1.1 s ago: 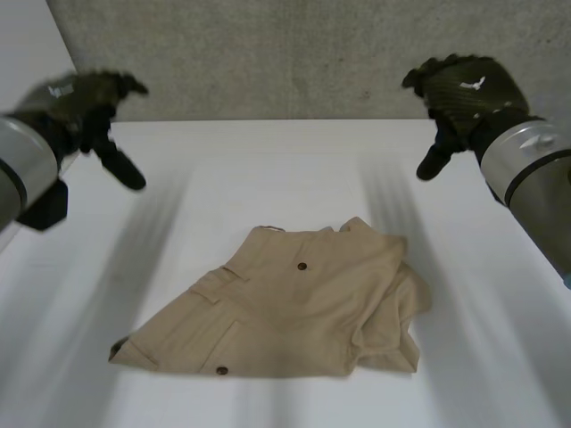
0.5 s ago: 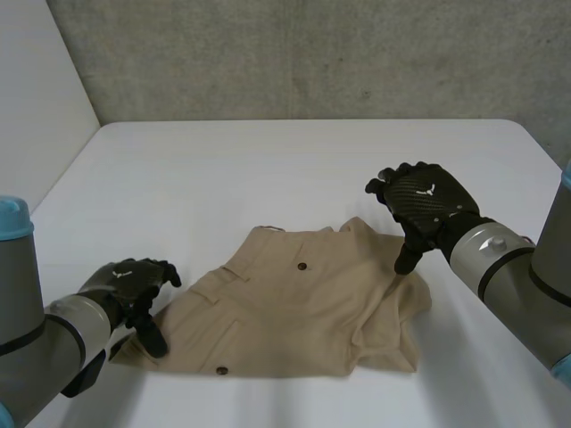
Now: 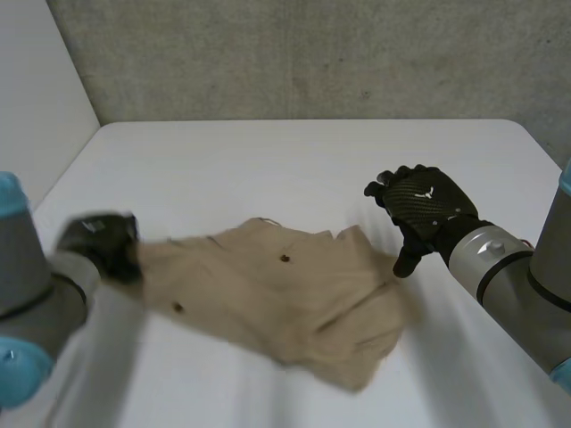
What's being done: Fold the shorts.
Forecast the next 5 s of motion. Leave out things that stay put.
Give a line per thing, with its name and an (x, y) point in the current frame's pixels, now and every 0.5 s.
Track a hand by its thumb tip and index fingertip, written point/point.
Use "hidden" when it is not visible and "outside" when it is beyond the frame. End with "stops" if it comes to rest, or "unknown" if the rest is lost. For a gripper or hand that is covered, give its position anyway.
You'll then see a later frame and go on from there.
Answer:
khaki shorts: (278, 294) (128, 244) (201, 272) (248, 294) (248, 294) (268, 181) (261, 127) (272, 220) (274, 218) (276, 217) (278, 215)
left robot hand: (135, 279)/(136, 246) outside (313, 247)/(336, 186) (286, 287)/(312, 212) (167, 325)/(186, 268) (180, 199)/(185, 167) (178, 178)/(182, 121) (187, 260)/(203, 183) (207, 234)/(216, 181) (217, 219)/(225, 180) (228, 208)/(239, 177)
right robot hand: (400, 273)/(366, 193) (402, 271)/(370, 189) (430, 253)/(404, 173) (439, 247)/(423, 179) (383, 280)/(368, 239) (385, 175)/(374, 153) (378, 149)/(362, 121) (375, 222)/(351, 193) (379, 206)/(352, 170) (379, 204)/(353, 169) (381, 199)/(354, 166)

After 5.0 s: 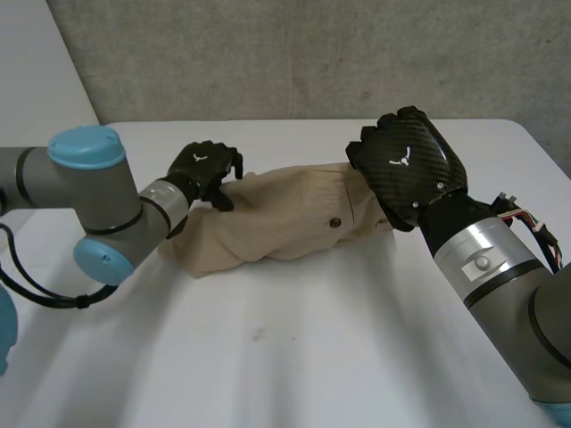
khaki shorts: (278, 215) (271, 125) (272, 113) (278, 154) (285, 194) (292, 220) (300, 236) (308, 251) (309, 251) stops
left robot hand: (228, 208)/(239, 177) outside outside outside (206, 267)/(217, 244) (215, 244)/(225, 222) (229, 205)/(239, 185) (244, 166)/(253, 148) (232, 202)/(244, 162) (220, 237)/(235, 175) (211, 266)/(227, 186)
right robot hand: (381, 199)/(354, 166) (458, 77)/(436, 57) (467, 74)/(448, 58) (432, 151)/(415, 134) (396, 227)/(382, 209) (393, 255)/(379, 235) (411, 250)/(395, 227) (429, 245)/(412, 220) (432, 262)/(417, 236) (435, 279)/(422, 251) (437, 292)/(426, 263)

